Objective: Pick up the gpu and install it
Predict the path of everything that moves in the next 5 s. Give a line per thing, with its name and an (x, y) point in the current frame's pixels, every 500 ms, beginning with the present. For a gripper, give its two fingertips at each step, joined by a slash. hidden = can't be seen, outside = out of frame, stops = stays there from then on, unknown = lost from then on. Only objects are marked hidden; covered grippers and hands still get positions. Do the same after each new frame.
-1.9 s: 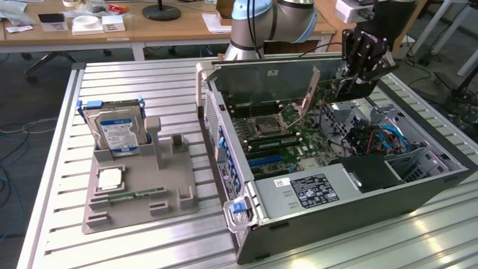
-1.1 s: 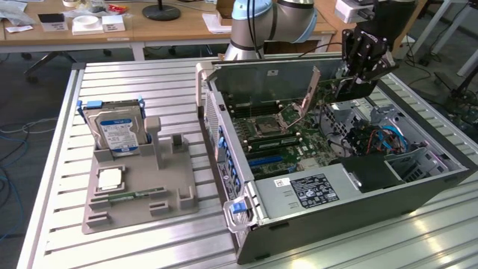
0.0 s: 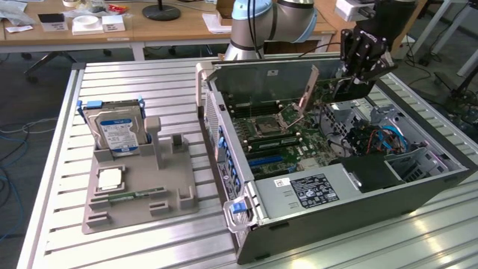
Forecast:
graphics card with metal bracket: (338, 91) (335, 91) (335, 91) (335, 91) (335, 91) (333, 91) (331, 91) (328, 92) (324, 92) (320, 92) (316, 92)
gripper: (345, 83)/(349, 88) (342, 84)/(347, 89) (342, 84)/(347, 89) (342, 84)/(347, 89) (342, 84)/(347, 89) (340, 84)/(344, 89) (337, 84)/(342, 89) (335, 84)/(339, 90) (331, 85)/(335, 90) (327, 85)/(331, 91) (323, 86)/(328, 91)

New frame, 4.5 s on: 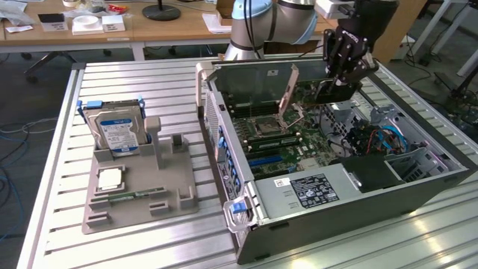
graphics card with metal bracket: (320, 92) (316, 92) (312, 93) (309, 93) (307, 94) (305, 94) (304, 94) (303, 95) stops
gripper: (327, 85)/(331, 91) (323, 86)/(328, 91) (320, 86)/(324, 92) (316, 86)/(320, 92) (315, 87)/(319, 92) (313, 87)/(317, 92) (312, 87)/(316, 93) stops

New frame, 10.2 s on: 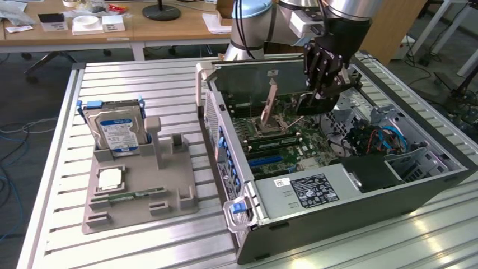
graphics card with metal bracket: (300, 106) (299, 108) (298, 109) (297, 111) (297, 113) (297, 113) (296, 114) stops
gripper: (308, 98)/(312, 103) (308, 98)/(312, 104) (307, 101)/(311, 107) (306, 104)/(310, 110) (305, 104)/(309, 110) (305, 105)/(309, 110) (305, 105)/(309, 111) stops

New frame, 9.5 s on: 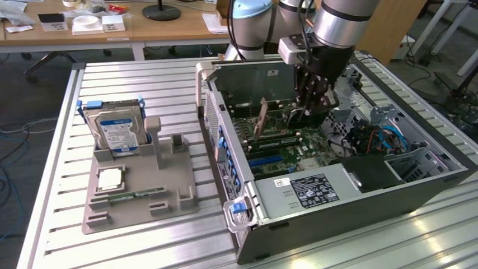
graphics card with metal bracket: (290, 122) (289, 124) (289, 125) (289, 127) (288, 129) (286, 131) (285, 133) (285, 135) (285, 136) stops
gripper: (299, 113)/(302, 118) (298, 114)/(302, 120) (299, 116)/(302, 122) (299, 119)/(302, 124) (298, 120)/(301, 125) (297, 121)/(301, 127) (295, 124)/(299, 130) (295, 124)/(299, 130) (294, 126)/(298, 132) stops

